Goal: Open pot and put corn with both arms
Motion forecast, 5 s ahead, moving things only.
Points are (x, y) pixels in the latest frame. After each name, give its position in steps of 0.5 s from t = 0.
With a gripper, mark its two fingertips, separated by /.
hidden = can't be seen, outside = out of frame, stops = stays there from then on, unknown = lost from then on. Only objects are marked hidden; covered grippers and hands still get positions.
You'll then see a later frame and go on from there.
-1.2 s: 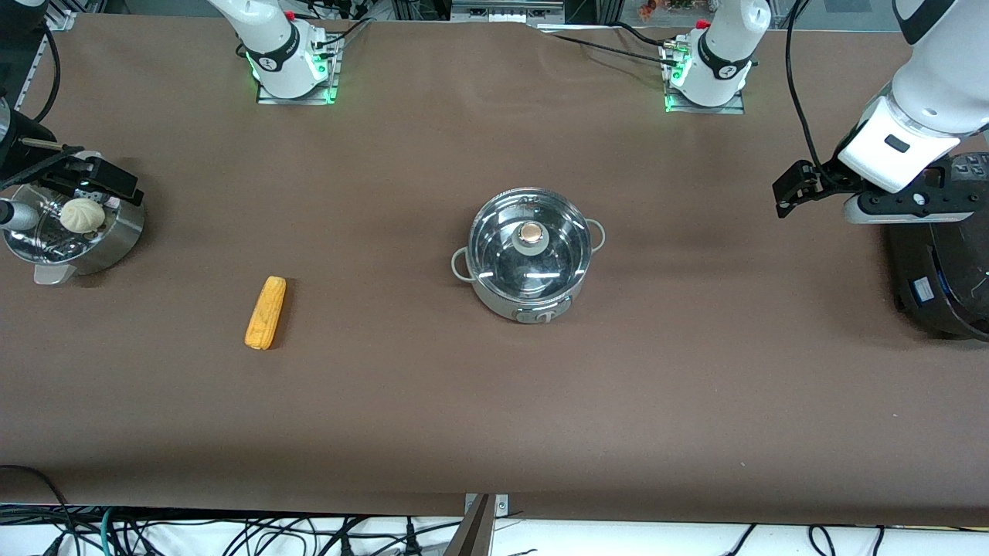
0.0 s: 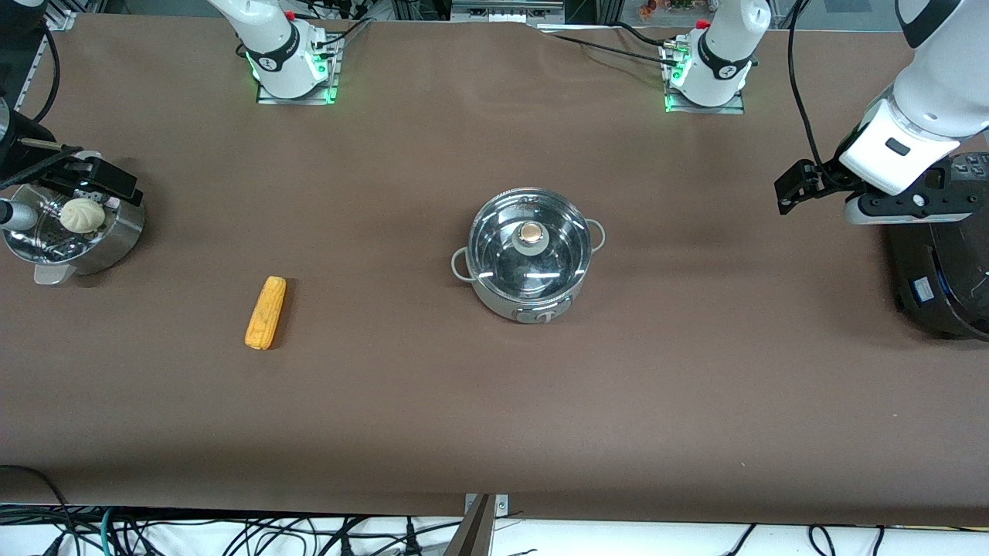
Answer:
yellow corn cob: (266, 312) (266, 312) (266, 312) (266, 312) (266, 312) (266, 312) (266, 312) (269, 313) (281, 314) (297, 315) (301, 315)
glass pot lid: (530, 244) (530, 244) (530, 244) (530, 244) (530, 244) (530, 244) (530, 244) (537, 243) (602, 245) (686, 272) (703, 294)
robot's left gripper: (782, 209)/(845, 206) (778, 209)/(840, 208) (766, 210)/(827, 209) (699, 201)/(758, 206) (541, 217)/(592, 212) (513, 247)/(559, 243) (507, 242)/(550, 239) (519, 236)/(543, 235) (576, 216)/(604, 214) (711, 273)/(737, 276) (693, 281)/(721, 286)
robot's right gripper: (75, 192)/(136, 200) (75, 192)/(136, 200) (75, 192)/(136, 200) (75, 192)/(136, 200) (130, 242)/(183, 248) (207, 313)/(250, 318) (226, 320)/(265, 325) (241, 316)/(279, 321) (268, 308)/(286, 309) (289, 276)/(292, 276) (236, 302)/(263, 300)

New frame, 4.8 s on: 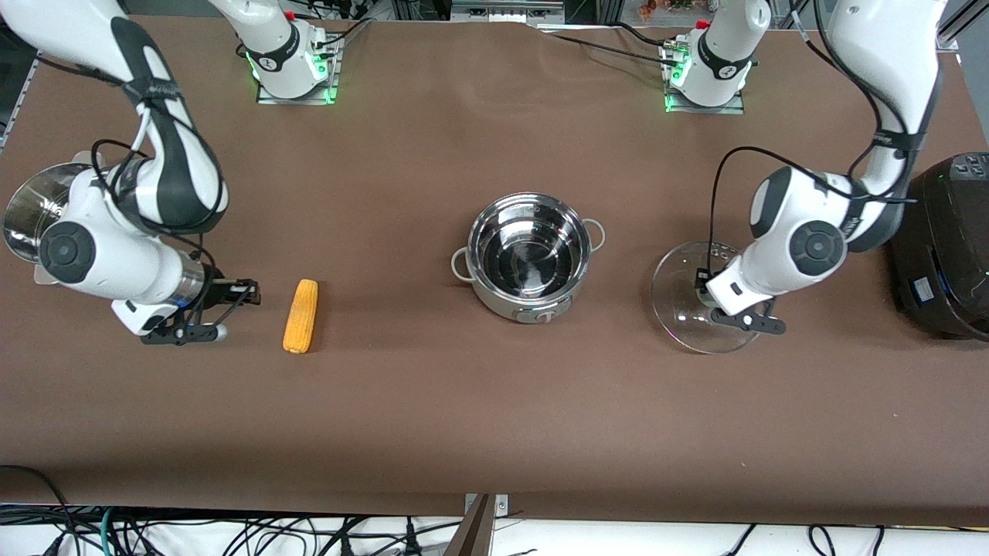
yellow corn cob: (301, 315) (301, 315) (304, 315) (314, 317) (340, 278) (438, 250) (512, 256) (529, 260) (539, 257) (543, 256) (548, 254)
robot's left gripper: (704, 288)/(727, 293) (707, 271)/(752, 279) (783, 186)/(848, 192) (791, 159)/(860, 165) (799, 192)/(864, 197) (810, 201)/(874, 204) stops
robot's right gripper: (242, 301)/(256, 300) (250, 308)/(289, 306) (276, 316)/(314, 314) (314, 315)/(332, 315) (311, 298)/(326, 298) (449, 215)/(468, 216) (513, 256)/(528, 257) (501, 256)/(533, 258) (352, 258)/(408, 268) (106, 245)/(168, 257) (31, 186)/(100, 183)

